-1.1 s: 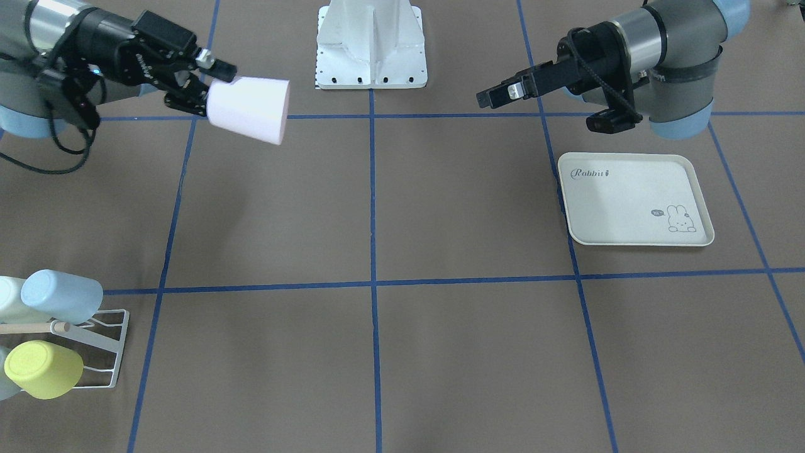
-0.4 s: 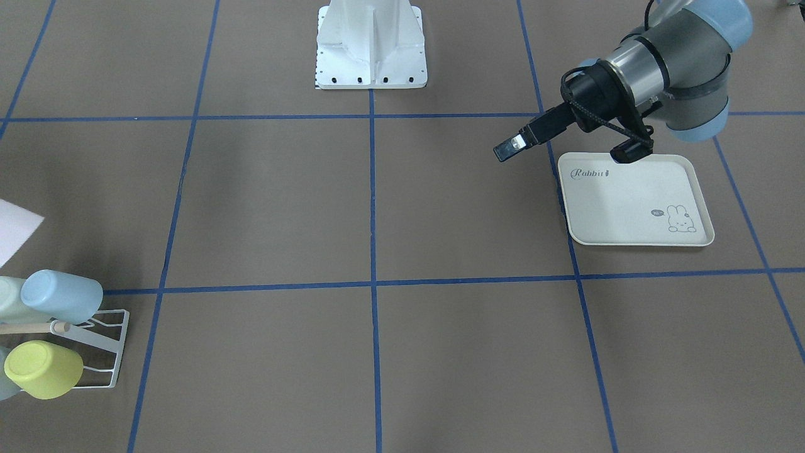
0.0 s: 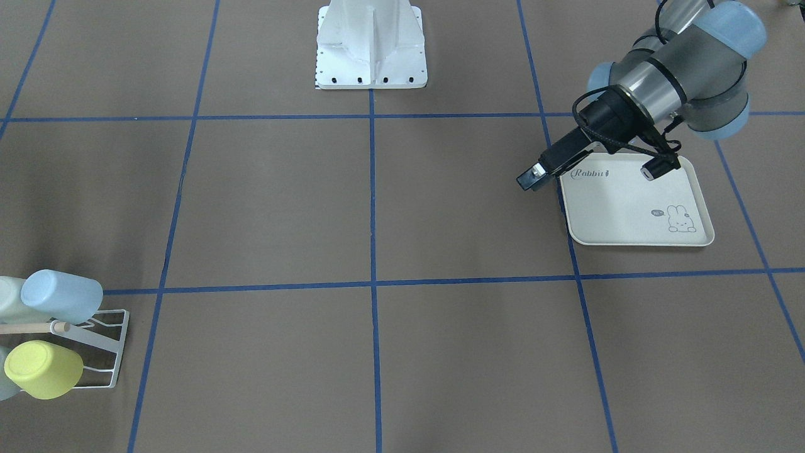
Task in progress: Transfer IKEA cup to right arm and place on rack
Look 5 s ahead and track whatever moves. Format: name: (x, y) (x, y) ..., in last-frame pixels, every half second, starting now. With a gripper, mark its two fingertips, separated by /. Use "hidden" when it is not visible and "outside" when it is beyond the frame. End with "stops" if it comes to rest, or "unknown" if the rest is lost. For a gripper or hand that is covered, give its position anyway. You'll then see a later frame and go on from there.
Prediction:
robot's left gripper: (531, 188)/(522, 186) (588, 225)/(571, 225) (627, 242)/(604, 244) (642, 244)/(616, 247) (642, 243)/(616, 245) (638, 243)/(613, 245) (637, 243)/(611, 245) (636, 243)/(610, 245) (637, 243)/(611, 245) (699, 241)/(661, 243) (795, 214)/(745, 211)

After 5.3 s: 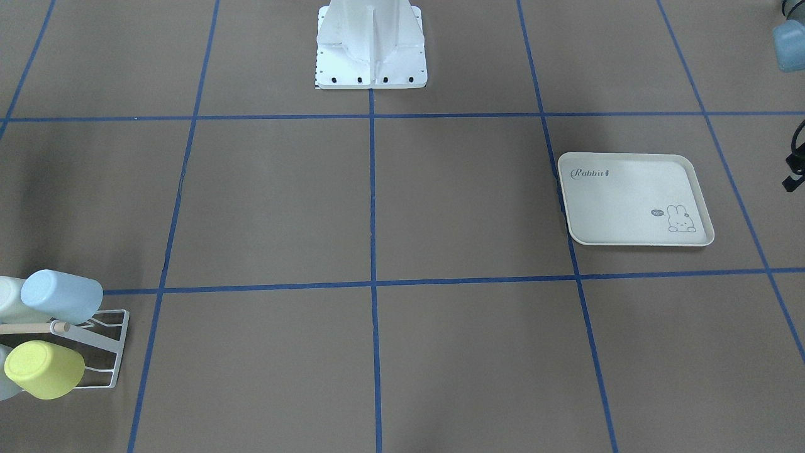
robot's left gripper: outside/(787, 188) outside outside outside outside outside/(804, 146) outside/(804, 144) outside/(804, 135) outside outside outside

